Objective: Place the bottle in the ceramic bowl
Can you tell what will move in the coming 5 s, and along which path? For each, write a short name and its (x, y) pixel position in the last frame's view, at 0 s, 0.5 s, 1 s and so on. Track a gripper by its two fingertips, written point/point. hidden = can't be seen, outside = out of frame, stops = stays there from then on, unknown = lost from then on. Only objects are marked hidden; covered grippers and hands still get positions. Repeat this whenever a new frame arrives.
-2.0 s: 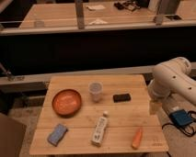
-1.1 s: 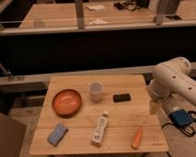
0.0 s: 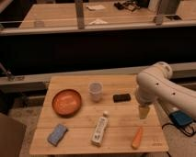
robot's right gripper: (141, 117)/(134, 95) (132, 119)/(123, 97) (130, 121)/(119, 99) (125, 122)/(114, 101) (120, 124)/(107, 105) (118, 126)/(103, 108) (115, 129)/(99, 112) (114, 132)/(97, 116) (112, 135)/(96, 119) (111, 136)/(95, 121) (108, 136)/(96, 125)

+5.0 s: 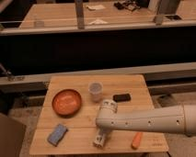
white labeled bottle: (102, 132) (102, 133) (101, 130) (99, 128) (96, 124) (93, 121) (89, 117) (86, 114) (85, 111) (83, 108) (81, 106)
robot's right gripper: (108, 136)/(96, 125) (103, 131)/(101, 130) (101, 129)/(100, 127) (99, 126)/(97, 124) (97, 123)/(95, 122) (95, 120)/(93, 118) (91, 117)/(89, 116) (87, 113)/(85, 112) (85, 111)/(83, 110) (84, 108)/(83, 107) (82, 105)/(80, 103)

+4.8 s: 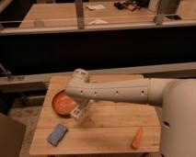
white labeled bottle: (82, 107) (80, 104) (75, 103) (75, 103) (74, 103) (73, 103) (72, 103) (71, 103) stops
robot's right gripper: (83, 106)/(81, 105) (80, 103)/(78, 102) (76, 101)/(75, 100) (75, 100)/(74, 99) (74, 100)/(73, 99) (73, 100)/(72, 99) (73, 100)/(71, 99) (72, 101)/(70, 99) (72, 101)/(69, 99) (72, 101)/(69, 99) (72, 102)/(67, 98)

